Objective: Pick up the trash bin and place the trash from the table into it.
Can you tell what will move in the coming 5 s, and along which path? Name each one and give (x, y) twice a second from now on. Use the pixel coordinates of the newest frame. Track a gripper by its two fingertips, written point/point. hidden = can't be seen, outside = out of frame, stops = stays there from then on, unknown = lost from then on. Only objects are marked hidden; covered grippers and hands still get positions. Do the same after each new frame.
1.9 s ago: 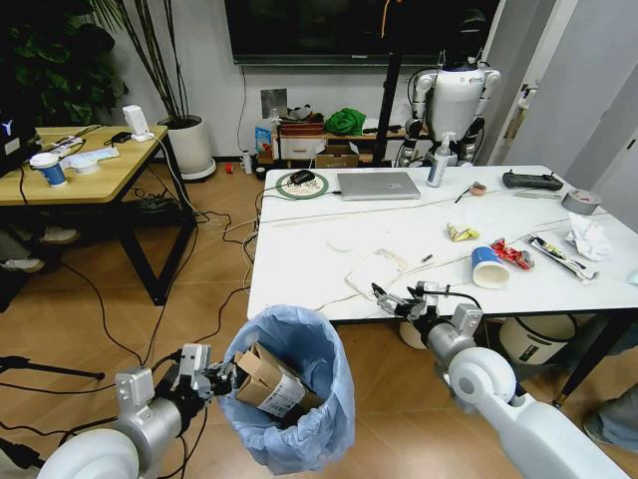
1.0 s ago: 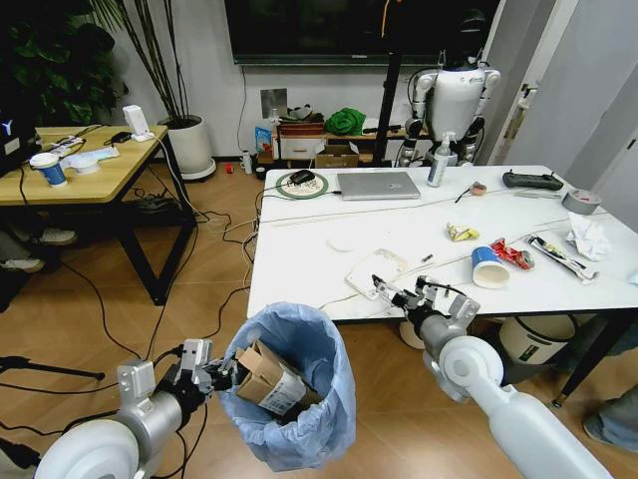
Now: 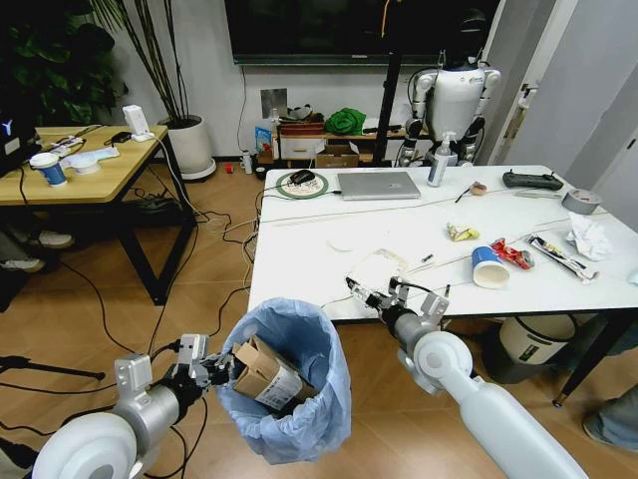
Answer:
clear plastic blister package: (377, 273) (379, 270) (379, 269) (380, 269) (379, 268) (376, 267) (375, 265) (373, 264) (372, 262) (373, 258) (376, 256)
robot's right gripper: (374, 292)/(350, 280) (376, 288)/(351, 276) (382, 285)/(357, 273) (379, 290)/(355, 278) (372, 288)/(349, 275) (374, 281)/(351, 268) (373, 281)/(351, 268) (369, 278)/(349, 266) (363, 276)/(355, 271) (362, 275)/(362, 275) (366, 271)/(366, 271)

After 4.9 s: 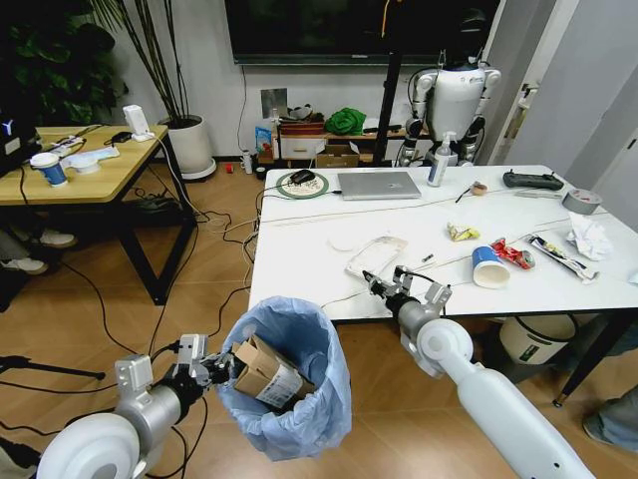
trash bin with blue liner: (285, 377) (290, 376) (293, 376) (294, 371) (293, 366) (292, 364) (292, 361) (292, 358) (293, 361) (297, 370) (297, 378)
clear plastic blister package: (377, 258) (374, 245) (363, 226) (343, 208) (319, 230) (302, 262) (292, 285) (283, 310) (282, 347) (300, 370) (301, 376)
robot's right gripper: (366, 273)/(365, 273) (363, 263)/(363, 262) (354, 246)/(354, 246) (337, 235)/(337, 235) (321, 268)/(320, 268) (307, 312)/(307, 312) (304, 336)/(304, 336) (302, 343)/(301, 343) (308, 334)/(292, 352) (326, 283)/(306, 299) (390, 220)/(362, 226)

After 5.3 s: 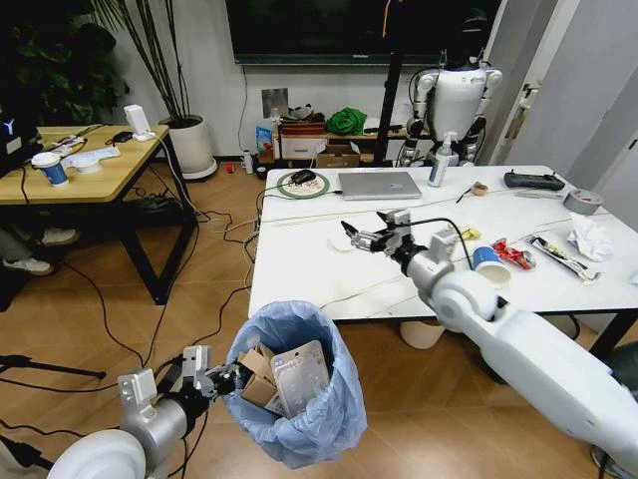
trash bin with blue liner: (297, 383) (295, 382) (293, 381) (293, 381) (293, 380) (296, 380) (302, 379) (305, 377) (301, 371) stops
white plastic cup lid: (343, 242) (343, 242) (343, 242) (342, 241) (341, 241) (327, 230) (303, 213) (278, 220) (269, 286) (271, 327) hidden
robot's right gripper: (377, 214)/(348, 222) (358, 227)/(332, 239) (334, 221)/(310, 238) (346, 236)/(324, 250) (345, 241)/(332, 249) (340, 245)/(338, 246) (325, 199)/(325, 199) (261, 233)/(261, 233) (258, 314)/(258, 314) (267, 314)/(256, 334) (293, 286)/(270, 325)

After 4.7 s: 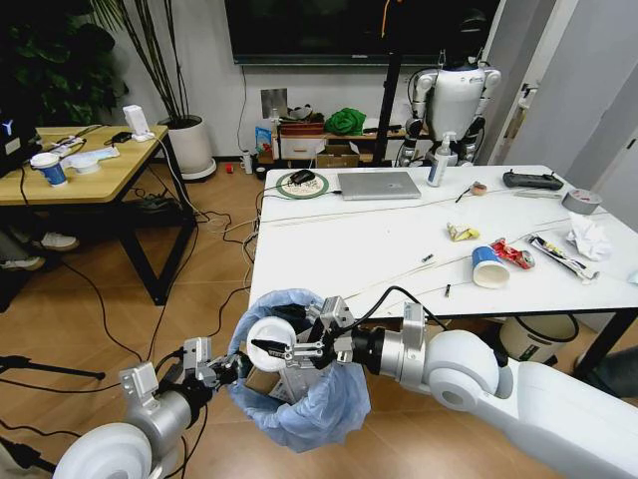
clear plastic blister package: (304, 368) (303, 373) (299, 371) (300, 375) (301, 376) (302, 377) (304, 377) (305, 377) (304, 375) (298, 382) (297, 383)
small black and gold battery: (448, 290) hidden (448, 290) (448, 290) (448, 290) (436, 291) (423, 290) (412, 291) (401, 290) stops
robot's right gripper: (276, 313)/(260, 341) (337, 237)/(309, 263) (409, 226)/(378, 236) (461, 248)/(430, 253) (477, 270)/(447, 273) (480, 273)/(450, 276) (481, 271)/(451, 275) (483, 270)/(452, 273) (478, 269)/(446, 271) (436, 286)/(404, 283) (418, 287)/(387, 290)

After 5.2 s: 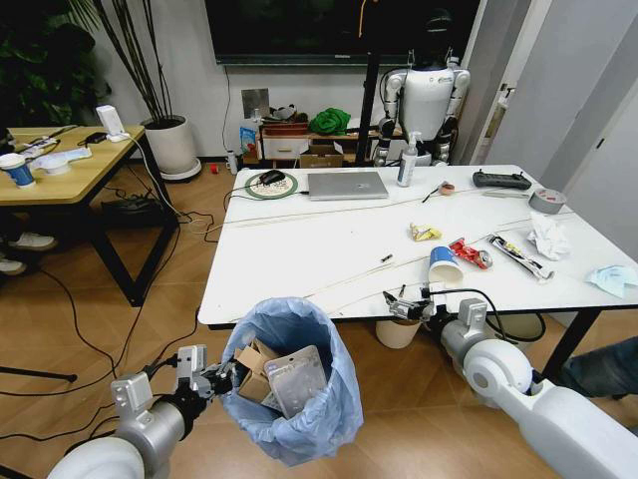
small black and gold battery: (402, 290) (402, 290) (402, 290) (402, 290) (402, 290) (403, 290) (403, 290) (403, 290) (403, 290) (401, 290) (386, 278)
robot's right gripper: (418, 290)/(387, 294) (419, 291)/(390, 295) (411, 290)/(394, 292) (403, 292)/(403, 292) (401, 294)/(401, 294) (404, 286)/(404, 286) (409, 287)/(399, 288) (419, 289)/(393, 293) (413, 294)/(396, 297) (405, 296)/(405, 296) (394, 277)/(394, 277)

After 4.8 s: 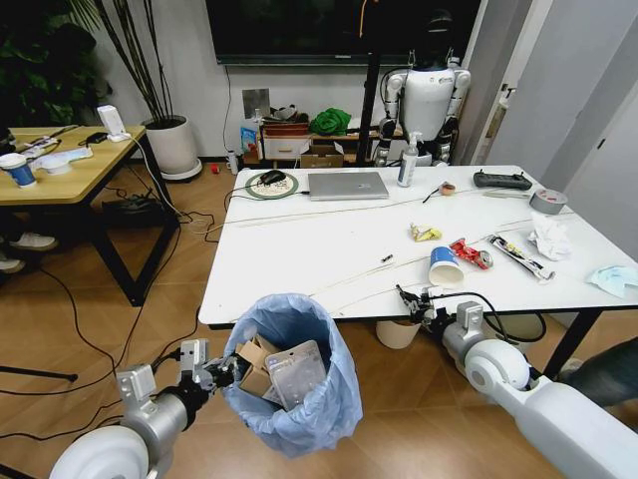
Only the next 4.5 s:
trash bin with blue liner: (293, 374) (297, 380) (303, 385) (306, 383) (305, 388) (295, 398) stops
clear plastic blister package: (298, 377) (301, 384) (306, 387) (310, 384) (316, 391) (309, 403) stops
small black and gold battery: (401, 290) (364, 259) (319, 297) (310, 323) hidden hidden hidden hidden hidden hidden
robot's left gripper: (245, 349)/(246, 349) (248, 352)/(248, 352) (253, 357)/(253, 357) (259, 352)/(259, 352) (260, 356)/(260, 356) (248, 370)/(248, 370) (241, 373)/(241, 373) (246, 371)/(246, 371) stops
robot's right gripper: (402, 294)/(402, 294) (372, 266)/(372, 266) (329, 306)/(329, 306) (319, 334)/(319, 334) (324, 331)/(320, 346) (351, 266)/(333, 297) (388, 247)/(360, 265) (398, 255)/(367, 259) (397, 255)/(368, 258) (401, 258)/(373, 259)

